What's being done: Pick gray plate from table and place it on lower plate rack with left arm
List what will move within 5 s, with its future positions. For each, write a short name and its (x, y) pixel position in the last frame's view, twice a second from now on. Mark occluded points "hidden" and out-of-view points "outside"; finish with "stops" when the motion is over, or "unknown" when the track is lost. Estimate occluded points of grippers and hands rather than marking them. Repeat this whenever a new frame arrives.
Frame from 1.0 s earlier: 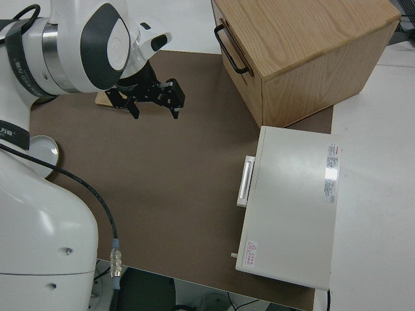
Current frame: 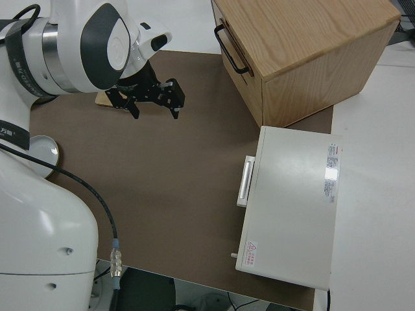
gray plate: (37, 157) (37, 157) (37, 157) (37, 157) (37, 157) (36, 157) (35, 154) (33, 148) (27, 142) (21, 137) hidden

